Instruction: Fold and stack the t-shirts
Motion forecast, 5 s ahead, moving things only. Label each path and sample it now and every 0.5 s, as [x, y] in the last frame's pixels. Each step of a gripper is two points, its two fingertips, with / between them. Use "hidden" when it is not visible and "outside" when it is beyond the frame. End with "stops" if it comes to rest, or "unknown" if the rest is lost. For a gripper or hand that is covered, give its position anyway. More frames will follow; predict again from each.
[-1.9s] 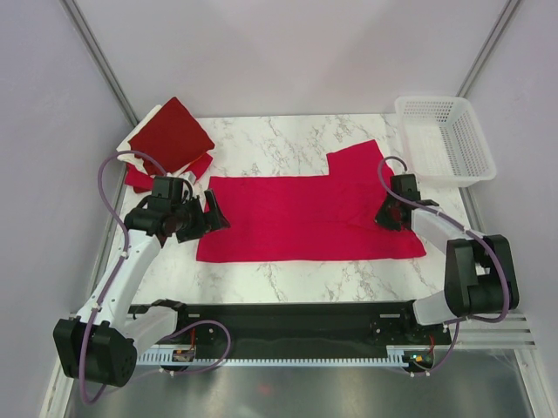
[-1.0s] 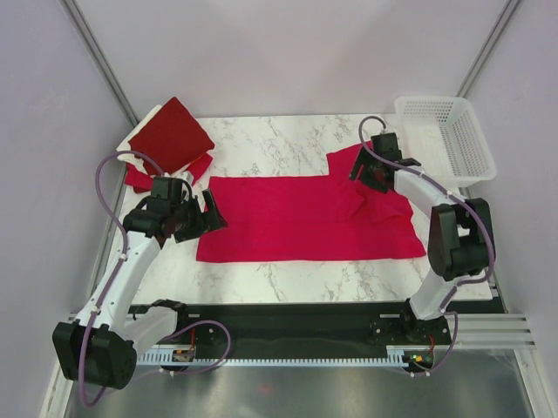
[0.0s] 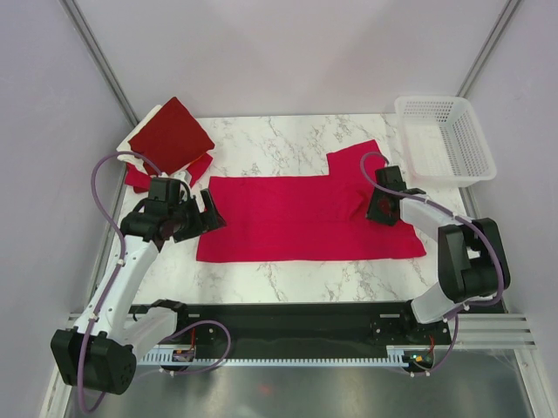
crimson t-shirt: [316, 212] [316, 212] [319, 206] [321, 201] [321, 201] [319, 206] [316, 215] stops
robot's left gripper: [198, 232]/[224, 223] [198, 232]/[224, 223] [198, 232]/[223, 223] [198, 232]/[223, 223] [219, 245]/[244, 237] [234, 245]/[257, 236] [203, 254]/[226, 240] [204, 230]/[230, 221] stops
robot's right gripper: [370, 218]/[380, 221] [375, 220]/[376, 220] [385, 194]/[385, 194] [384, 180]/[393, 182] [374, 210]/[390, 215] [361, 234]/[376, 240] [362, 234]/[380, 242] [376, 207]/[384, 209] [375, 208]/[382, 210] [382, 208]/[382, 208] [390, 183]/[390, 183]

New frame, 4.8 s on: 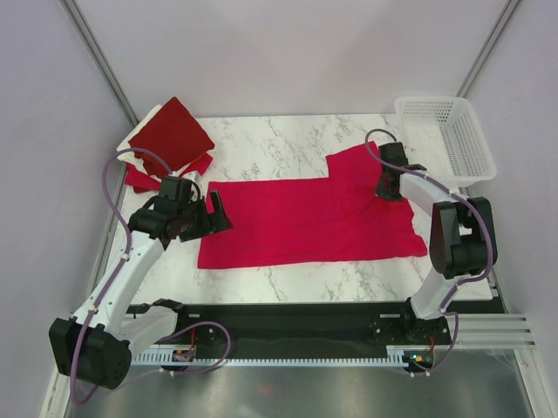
robot's left gripper: [204, 233]/[230, 226] [204, 233]/[230, 226] [204, 233]/[230, 226] [203, 233]/[230, 226] [203, 235]/[229, 227] [208, 194]/[231, 186] [207, 189]/[223, 184] [210, 183]/[223, 179] [217, 181]/[217, 181] [218, 181]/[218, 181] [214, 184]/[214, 184]
robot's right gripper: [386, 197]/[386, 197] [384, 163]/[406, 170] [368, 123]/[389, 130] [362, 139]/[380, 145] [369, 143]/[369, 143] [361, 147]/[361, 147] [356, 149]/[356, 149] [354, 150]/[354, 150] [353, 152]/[353, 152] [353, 147]/[353, 147] [374, 156]/[374, 156]

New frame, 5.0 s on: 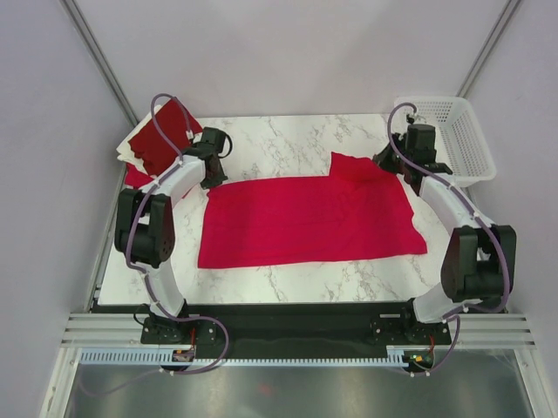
crimson t-shirt: [315, 217] [314, 225] [312, 232] [313, 234] [313, 234] [308, 228] [302, 220] stops
robot's left gripper: [213, 185]/[213, 185] [209, 192]/[209, 192] [206, 206]/[206, 206] [193, 226]/[210, 220] [194, 211]/[216, 203] [214, 231]/[232, 227] [245, 272]/[264, 269] [287, 268]/[311, 265] [255, 269]/[274, 267] [256, 283]/[272, 282] [271, 292]/[272, 292]
robot's right gripper: [376, 159]/[376, 159] [409, 186]/[409, 186] [413, 210]/[413, 210] [414, 220]/[424, 228] [395, 215]/[415, 233] [370, 214]/[390, 229] [326, 138]/[345, 149] [300, 125]/[317, 131] [338, 159]/[360, 166] [344, 250]/[364, 259] [328, 293]/[348, 297]

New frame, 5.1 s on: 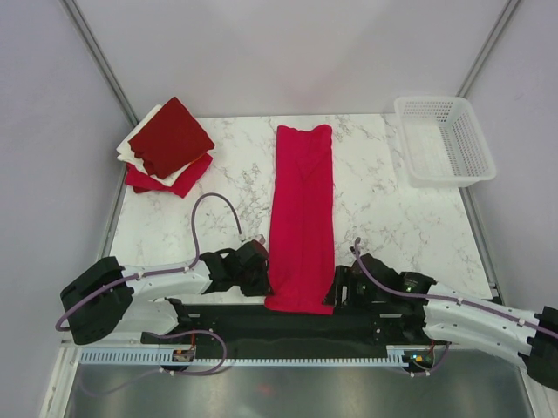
crimson t-shirt: [302, 221] [302, 220] [303, 218] [304, 202] [304, 190] stops
robot's left gripper: [271, 292]/[272, 292] [272, 293]/[272, 293] [277, 285]/[277, 285] [279, 243]/[279, 243] [280, 219]/[280, 219] [277, 207]/[279, 207] [257, 191]/[271, 187] [280, 196]/[281, 196] [292, 208]/[292, 208] [268, 188]/[268, 188] [253, 208]/[272, 207]
robot's right gripper: [323, 303]/[341, 305] [328, 306]/[333, 307] [324, 283]/[324, 283] [344, 233]/[344, 233] [338, 206]/[338, 206] [333, 196]/[333, 196] [329, 180]/[355, 185] [332, 202]/[335, 202] [331, 214]/[332, 214] [331, 213]/[332, 213] [329, 211]/[351, 213]

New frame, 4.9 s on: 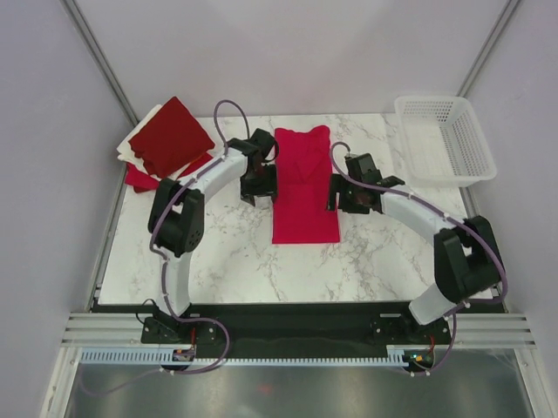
crimson t-shirt: [304, 187] [304, 187] [304, 187] [304, 187] [305, 194] [304, 214] [305, 218] [303, 203] [305, 198] [303, 185] [303, 185]
robot's left gripper: [255, 205]/[273, 203] [257, 242]/[273, 239] [266, 242]/[279, 238] [276, 241]/[276, 241] [278, 250]/[278, 250] [277, 270]/[277, 270] [276, 265]/[276, 265] [274, 206]/[274, 206] [276, 175]/[276, 175] [256, 170]/[276, 160] [257, 188]/[277, 179]
robot's right gripper: [327, 209]/[348, 211] [333, 248]/[352, 252] [325, 241]/[342, 246] [333, 243]/[335, 243] [335, 247]/[335, 247] [335, 264]/[335, 264] [343, 254]/[343, 254] [340, 207]/[340, 207] [331, 172]/[331, 172] [320, 156]/[344, 161] [336, 181]/[361, 186]

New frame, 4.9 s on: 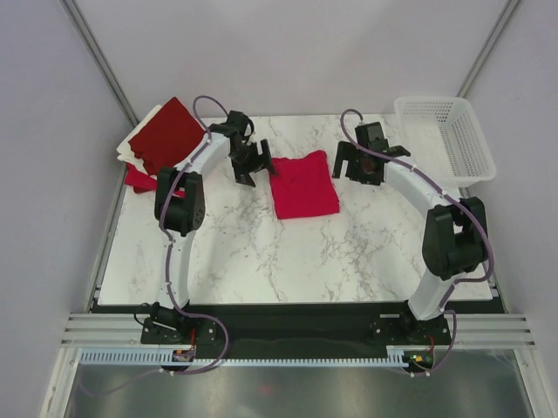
crimson t-shirt: [303, 185] [303, 185] [305, 183] [288, 165] [267, 138] [183, 108] [158, 137] [179, 98] [178, 134] [177, 138] [169, 138]
robot's left gripper: [257, 185]/[277, 176] [269, 177]/[278, 173] [283, 172]/[283, 172] [277, 142]/[277, 142] [259, 113]/[259, 113] [166, 86]/[166, 86] [155, 131]/[155, 131] [168, 71]/[168, 71] [153, 120]/[153, 120] [143, 131]/[143, 131] [136, 144]/[136, 144]
robot's right gripper: [335, 176]/[361, 181] [335, 209]/[359, 213] [327, 220]/[347, 224] [324, 221]/[343, 225] stops

